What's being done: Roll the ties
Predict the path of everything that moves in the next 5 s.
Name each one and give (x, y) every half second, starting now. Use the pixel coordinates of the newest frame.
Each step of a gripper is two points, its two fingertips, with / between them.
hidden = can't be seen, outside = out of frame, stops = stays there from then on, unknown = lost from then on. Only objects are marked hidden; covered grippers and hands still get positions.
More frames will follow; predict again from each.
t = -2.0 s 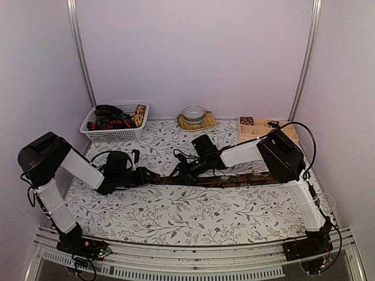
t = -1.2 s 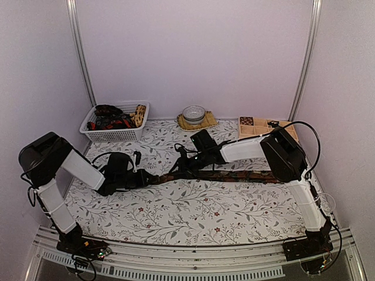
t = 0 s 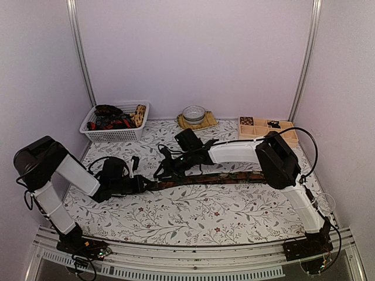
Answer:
dark floral patterned tie: (224, 178) (233, 180) stops
left gripper: (156, 183)/(155, 187) (167, 185)/(166, 188) (172, 186)/(171, 189) (174, 187)/(173, 191) (173, 188)/(172, 192) (173, 188)/(172, 192) (172, 188)/(171, 191) (172, 187)/(171, 191) (172, 187)/(171, 191) (171, 187)/(170, 191) (169, 187)/(168, 191)
right gripper: (154, 176)/(159, 179) (169, 181)/(175, 184) (176, 184)/(182, 187) (176, 184)/(182, 187) (176, 184)/(181, 187) stops

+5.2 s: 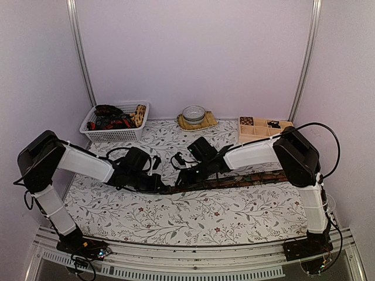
left gripper: (168, 187)/(166, 191) (164, 188)/(162, 192) (156, 178)/(152, 183) (147, 182)/(144, 187) (146, 186)/(143, 190) (151, 184)/(148, 189) (155, 185)/(152, 190) (157, 186)/(155, 191) (159, 186)/(156, 191) (160, 186)/(156, 191) (162, 188)/(156, 193)
right gripper: (175, 185)/(180, 187) (178, 184)/(183, 187) (172, 181)/(176, 184) (156, 173)/(159, 175) (154, 178)/(157, 180) (154, 185)/(158, 188) (154, 187)/(159, 189) (156, 188)/(161, 190) (158, 189)/(163, 191) (162, 190)/(165, 191) (162, 190)/(166, 191)

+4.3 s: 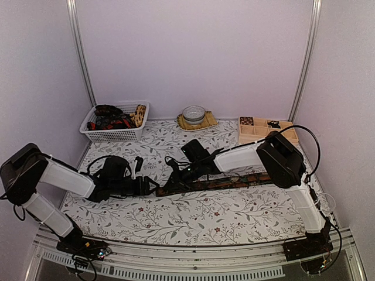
right gripper: (162, 190)/(165, 191) (162, 190)/(166, 191) (162, 190)/(166, 191) (163, 189)/(166, 191) (162, 184)/(168, 186) (168, 182)/(173, 185) (170, 178)/(175, 181) (168, 176)/(172, 179) (165, 177)/(170, 181) stops

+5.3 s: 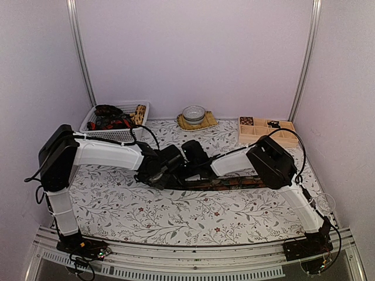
right gripper: (166, 179)/(171, 183) (166, 179)/(171, 183) (167, 179)/(172, 183) (169, 180)/(174, 184) (172, 180)/(176, 184) (171, 178)/(174, 184) (171, 177)/(173, 182) (169, 173)/(172, 179) (168, 171)/(171, 177) (168, 172)/(171, 178) (168, 174)/(171, 180)

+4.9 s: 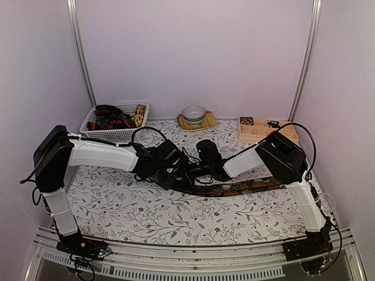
dark floral patterned tie: (233, 190) (233, 190) (233, 190) (234, 189) (235, 189) (235, 189) (236, 189) (236, 189) (237, 188) (239, 189) (241, 189)
left gripper: (169, 186)/(166, 190) (167, 182)/(163, 188) (165, 179)/(160, 186) (166, 184)/(165, 194) (168, 190)/(169, 202) (170, 196)/(174, 210) (175, 198)/(175, 209) (177, 198)/(177, 207) stops
right gripper: (168, 174)/(171, 179) (166, 179)/(169, 183) (163, 183)/(168, 187) (166, 188)/(171, 192) (169, 193)/(174, 196) (172, 198)/(177, 200) (172, 200)/(178, 202) (174, 197)/(180, 199) (181, 191)/(187, 194) (192, 189)/(198, 192) (202, 192)/(209, 194)

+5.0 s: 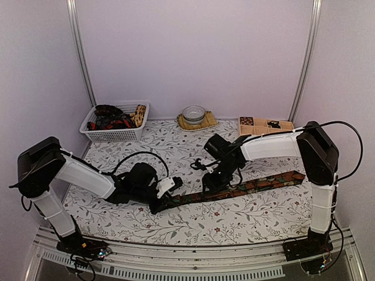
dark floral patterned tie: (241, 189) (242, 190) (246, 189) stops
left gripper: (177, 199)/(176, 204) (178, 199)/(176, 204) (183, 197)/(181, 204) (185, 198)/(183, 204) (186, 199)/(185, 204) (186, 199)/(185, 204) (186, 199)/(185, 204) (186, 199)/(185, 207) (180, 197)/(182, 209) (177, 195)/(176, 203) (178, 194)/(175, 200)
right gripper: (203, 193)/(210, 194) (210, 193)/(216, 195) (215, 192)/(221, 195) (213, 183)/(218, 185) (208, 177)/(213, 180) (197, 191)/(202, 194) (188, 192)/(193, 195) (187, 198)/(192, 200) (187, 199)/(193, 201) (186, 197)/(191, 199) (184, 195)/(189, 196)

